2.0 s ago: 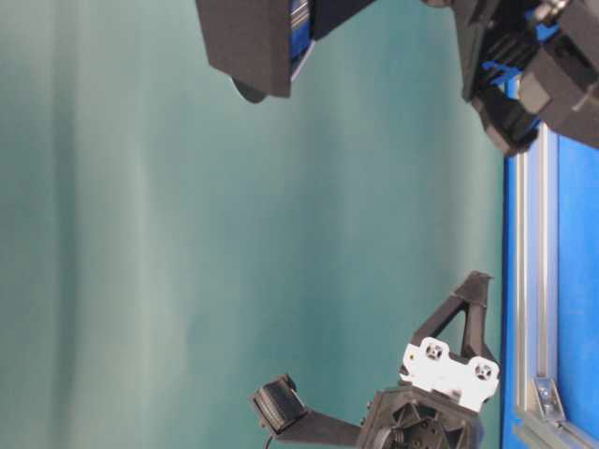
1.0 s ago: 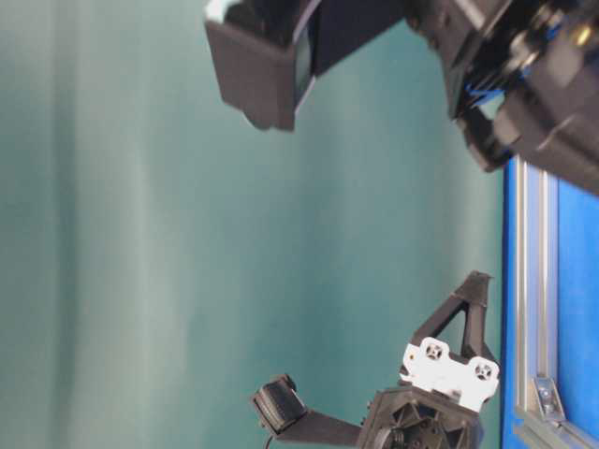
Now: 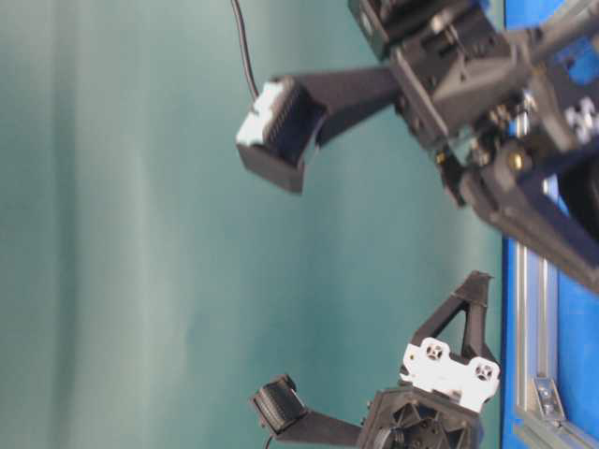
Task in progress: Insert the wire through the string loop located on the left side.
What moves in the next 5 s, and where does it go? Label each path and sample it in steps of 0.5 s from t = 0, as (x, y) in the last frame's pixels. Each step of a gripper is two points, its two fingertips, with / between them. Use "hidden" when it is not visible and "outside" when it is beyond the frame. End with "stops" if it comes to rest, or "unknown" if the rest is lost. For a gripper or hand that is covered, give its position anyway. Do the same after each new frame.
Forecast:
robot's left gripper: (468, 287)/(469, 285) (468, 287)/(469, 285) (469, 287)/(470, 285) (469, 287)/(470, 285) (469, 287)/(470, 285) (470, 288)/(471, 286) (471, 288)/(472, 286) (470, 287)/(471, 285) (475, 298)/(476, 296) (513, 410)/(515, 409) outside

